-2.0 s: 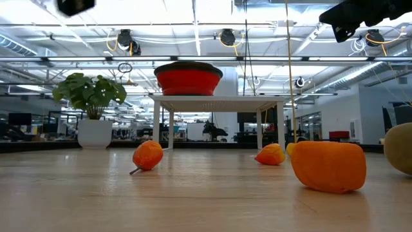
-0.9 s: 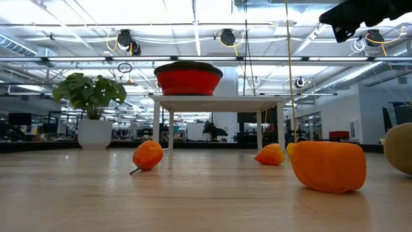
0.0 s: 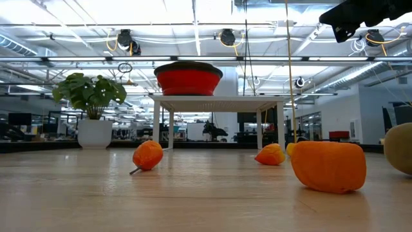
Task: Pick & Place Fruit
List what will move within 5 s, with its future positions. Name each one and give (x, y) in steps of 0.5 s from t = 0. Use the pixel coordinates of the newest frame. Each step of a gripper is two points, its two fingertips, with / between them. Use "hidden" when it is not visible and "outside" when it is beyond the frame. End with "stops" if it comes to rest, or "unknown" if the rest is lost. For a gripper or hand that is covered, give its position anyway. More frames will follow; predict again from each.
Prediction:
robot's left gripper: outside outside outside outside (191, 27)/(194, 22) (189, 49)/(192, 46) (176, 66)/(179, 64) (172, 69)/(175, 68) (171, 72)/(174, 71) (173, 66)/(180, 63) (171, 36)/(178, 28)

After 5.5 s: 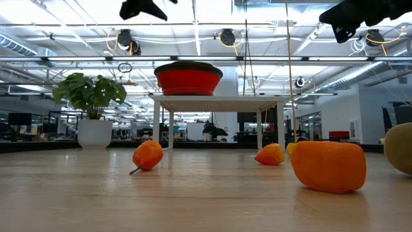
robot's left gripper: (168, 20)/(176, 5) (168, 1)/outside (169, 26)/(177, 6) (179, 34)/(183, 17) (154, 45)/(154, 33) (123, 35)/(120, 24) (102, 36)/(95, 26) (93, 39)/(85, 30) (95, 39)/(87, 29) (98, 40)/(92, 31) (99, 39)/(93, 29)
robot's right gripper: (320, 20)/(320, 20) (320, 20)/(320, 20) (320, 19)/(320, 20) (325, 17)/(324, 17) (314, 27)/(314, 27) (295, 30)/(295, 30) (284, 64)/(284, 64) (289, 94)/(283, 96) (301, 121)/(286, 120) (302, 139)/(287, 137) (305, 157)/(292, 152)

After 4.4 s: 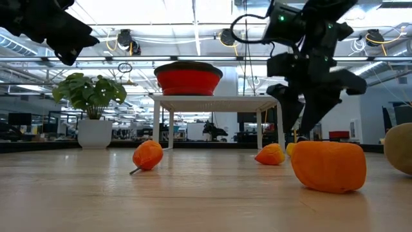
small yellow-orange fruit: (294, 150) (293, 150) (291, 150) (287, 148) (274, 139) (241, 79) (220, 34) (218, 22) (221, 14) (232, 6) (236, 5)
robot's left gripper: (98, 40)/(91, 31) (99, 39)/(92, 29) (99, 39)/(93, 28) (99, 39)/(93, 28) (99, 39)/(93, 28) (104, 16)/(99, 3) outside outside outside outside (222, 5)/outside
robot's right gripper: (299, 134)/(285, 132) (304, 154)/(289, 149) (296, 154)/(285, 150) (294, 154)/(287, 151) (281, 146)/(277, 145) (238, 82)/(237, 84) (218, 31)/(218, 33) (218, 29)/(219, 28) (222, 19)/(222, 17) (234, 13)/(234, 7) (239, 12)/(239, 5)

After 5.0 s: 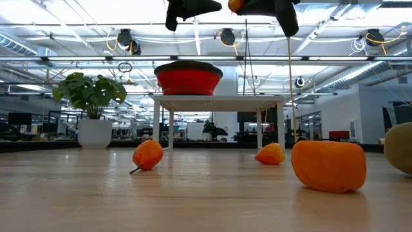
small yellow-orange fruit: (236, 5) (234, 6) (233, 7) (233, 6) (233, 6) (232, 5) (230, 8) (214, 14) (204, 26) (199, 41) (194, 53)
robot's left gripper: (222, 5)/outside (221, 5)/outside (221, 4)/outside (231, 8)/outside (231, 9)/outside (235, 5)/outside (232, 8)/(238, 2) (213, 15)/(219, 12) (205, 26)/(211, 23) (200, 40)/(206, 37) (195, 54)/(200, 52)
robot's right gripper: (239, 12)/(239, 5) (237, 9)/(237, 3) (235, 15)/(235, 8) (235, 14)/(235, 8) (235, 14)/(235, 7) (235, 14)/(235, 6) (240, 20)/(242, 8) (254, 35)/(256, 25) (279, 58)/(279, 58) (298, 32)/(298, 33) (316, 26)/(316, 26)

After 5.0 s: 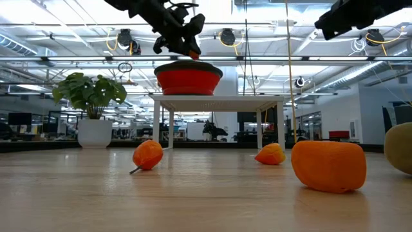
robot's left gripper: (195, 54)/(200, 52) (195, 63)/(200, 61) (198, 74)/(203, 72) (197, 77)/(202, 75) (197, 77)/(203, 75) (198, 57)/(207, 52) (211, 16)/(218, 8) outside outside (168, 57)/(170, 55) (143, 93)/(147, 91)

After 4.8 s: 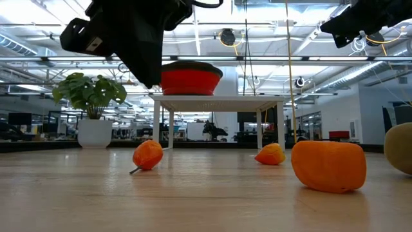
red-orange fruit with stem: (147, 155) (147, 155) (147, 155) (145, 155) (142, 155) (139, 155) hidden hidden hidden hidden hidden
robot's left gripper: (152, 85)/(154, 84) (140, 97)/(158, 89) (126, 143)/(162, 138) (133, 149)/(168, 146) (119, 162)/(149, 162) (128, 161)/(144, 161) (142, 114)/(152, 110) outside outside outside outside

